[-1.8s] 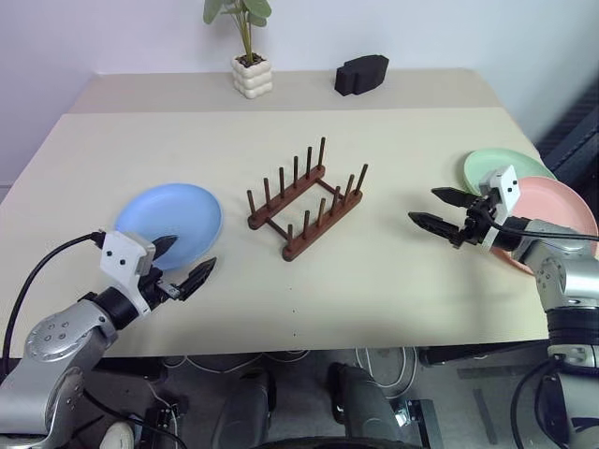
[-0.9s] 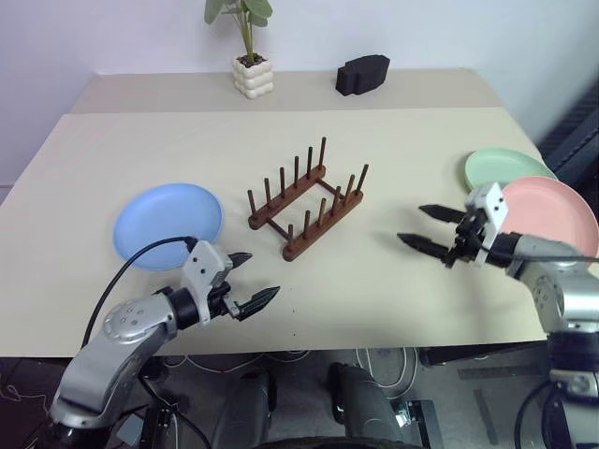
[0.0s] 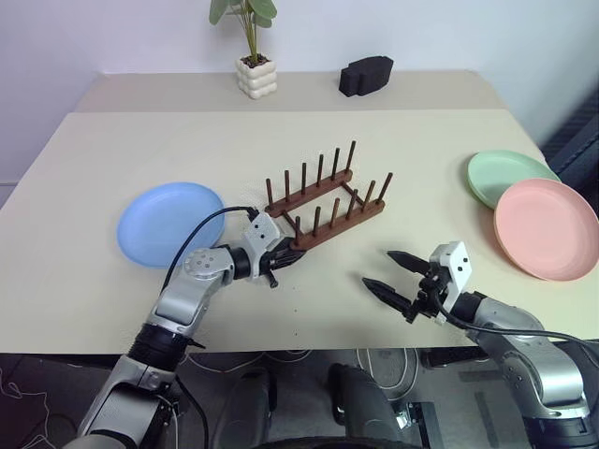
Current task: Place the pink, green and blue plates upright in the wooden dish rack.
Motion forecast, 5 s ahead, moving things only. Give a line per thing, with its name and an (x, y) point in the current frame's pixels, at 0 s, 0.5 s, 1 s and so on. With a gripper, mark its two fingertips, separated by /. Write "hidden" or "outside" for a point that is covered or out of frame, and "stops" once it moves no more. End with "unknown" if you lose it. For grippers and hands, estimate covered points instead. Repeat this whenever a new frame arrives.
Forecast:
wooden dish rack: (327, 200) (356, 220) (362, 224) (361, 220) (357, 212) (355, 207) stops
pink plate: (546, 228) (546, 228) (546, 228) (546, 228) (546, 228) (546, 228) (545, 227) (545, 226) (543, 226) (513, 134) (463, 79)
left gripper: (299, 240)/(307, 251) (308, 245)/(315, 262) (299, 244)/(307, 266) (302, 251)/(306, 264) (311, 246)/(315, 253) (319, 245)/(321, 248) (327, 256)/(328, 259) (335, 266)/(336, 270) (341, 272)/(342, 277) stops
right gripper: (387, 252)/(362, 278) (393, 272)/(368, 297) (407, 270)/(388, 289) (410, 267)/(403, 273) (402, 252)/(397, 257) (405, 243)/(402, 246) (445, 243)/(441, 249) (484, 243)/(479, 251) (508, 242)/(503, 250) (489, 162)/(483, 165) (461, 101)/(456, 103)

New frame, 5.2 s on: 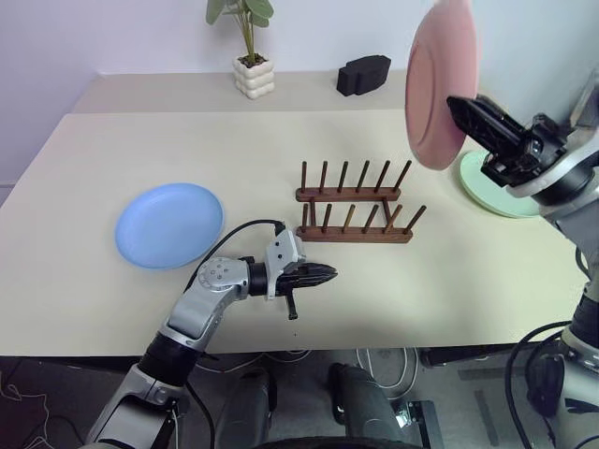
pink plate: (442, 82) (429, 124) (424, 147) (419, 164) (416, 175) (416, 175) (416, 175) (416, 175) (416, 175) (419, 175) (422, 175)
green plate: (507, 181) (507, 181) (507, 181) (507, 181) (507, 181) (507, 181) (522, 177) (540, 3) (379, 69) (376, 114) (374, 144)
left gripper: (337, 269)/(338, 274) (335, 257)/(336, 262) (333, 247)/(335, 251) (332, 244)/(334, 248) (331, 243)/(333, 247) (330, 244)/(332, 249) (328, 247)/(329, 252) (328, 247)/(329, 252) (323, 243)/(325, 248) (318, 244)/(320, 248) (317, 244)/(318, 249)
right gripper: (452, 96)/(446, 98) (444, 127)/(439, 129) (465, 133)/(455, 135) (502, 127)/(482, 130) (533, 145)/(501, 153) (489, 194)/(464, 209) (492, 193)/(488, 199) (547, 8)/(530, 11) (398, 88)/(391, 89) (388, 123)/(383, 124) (384, 141)/(379, 143)

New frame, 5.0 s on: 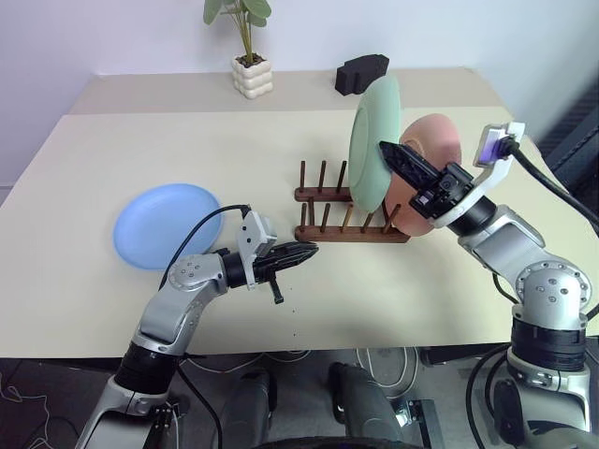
green plate: (374, 144) (370, 165) (369, 173) stops
blue plate: (168, 225) (168, 225) (168, 225) (168, 225) (168, 225) (186, 194) (227, 105) (250, 104) (251, 102) (238, 69) (266, 93)
left gripper: (317, 244)/(318, 249) (317, 244)/(319, 249) (315, 242)/(317, 247) (129, 178)/(169, 169) (118, 239)/(122, 230) (135, 189)/(138, 185) (166, 77)/(169, 74) (186, 73)/(190, 71) (171, 61)/(185, 61) (0, 61)/(55, 41) (94, 120)/(139, 118)
right gripper: (384, 141)/(379, 143) (388, 133)/(373, 136) (397, 101)/(366, 129) (311, 133)/(291, 190) (274, 163)/(264, 222) (278, 165)/(269, 222) (263, 130)/(256, 185) (250, 163)/(252, 185) (247, 173)/(251, 181) (228, 145)/(228, 152) (261, 135)/(259, 139)

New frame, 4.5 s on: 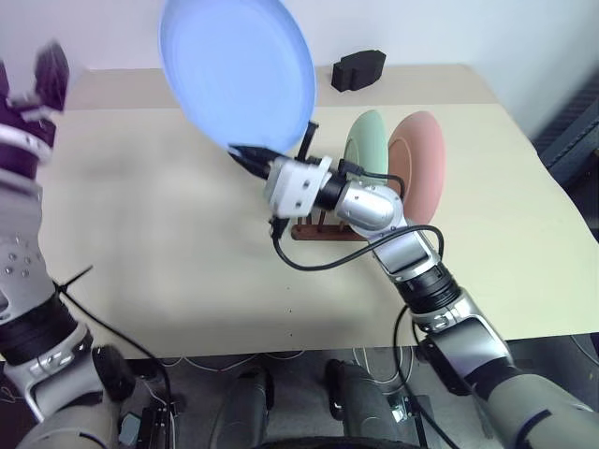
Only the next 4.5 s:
blue plate: (238, 69) (266, 93) (295, 116) (313, 130) (313, 130) (314, 128) (315, 145) (316, 169) (318, 172) (327, 173)
left gripper: (0, 61)/(55, 41) (94, 120)/(139, 118) (188, 180)/(223, 194) (244, 215)/(273, 240) (243, 212)/(273, 238) (242, 213)/(273, 238) (241, 214)/(272, 239) (241, 214)/(272, 239) (243, 214)/(274, 239) (250, 214)/(279, 239)
right gripper: (228, 145)/(228, 152) (261, 135)/(259, 139) (293, 125)/(290, 127) (313, 118)/(308, 120) (314, 116)/(309, 118) (314, 111)/(310, 113) (310, 114)/(305, 115) (308, 119)/(300, 119) (353, 109)/(331, 113) (456, 53)/(424, 80)

